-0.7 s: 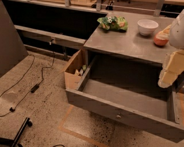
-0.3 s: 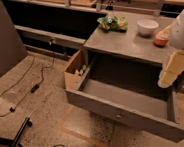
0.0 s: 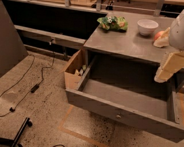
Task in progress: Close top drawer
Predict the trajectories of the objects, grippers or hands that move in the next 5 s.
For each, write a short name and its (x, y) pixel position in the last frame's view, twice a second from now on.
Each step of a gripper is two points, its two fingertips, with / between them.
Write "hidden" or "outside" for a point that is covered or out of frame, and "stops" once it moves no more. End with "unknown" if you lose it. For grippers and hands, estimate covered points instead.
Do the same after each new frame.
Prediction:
robot gripper: (155, 44)/(157, 80) (155, 70)/(155, 83) (153, 90)/(153, 95) (152, 103)/(152, 107) (152, 105)/(152, 109) (151, 111)/(150, 115) (149, 116)/(149, 120) (147, 120)/(147, 123) (145, 123)/(145, 127) (144, 124)/(144, 127) (144, 122)/(143, 126)

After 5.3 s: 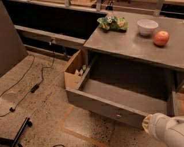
gray wooden drawer: (127, 92) (127, 90) (128, 87) (128, 84) (129, 80) (130, 77) (131, 73) (131, 72) (131, 70) stops
robot gripper: (143, 121)/(143, 125) (143, 118)/(143, 122) (143, 113)/(142, 117) (142, 108)/(141, 112) (141, 103)/(140, 107) (140, 97)/(140, 101) (140, 92)/(139, 96) (142, 89)/(141, 92) (143, 86)/(142, 90) (144, 86)/(143, 89) (148, 90)/(147, 93)

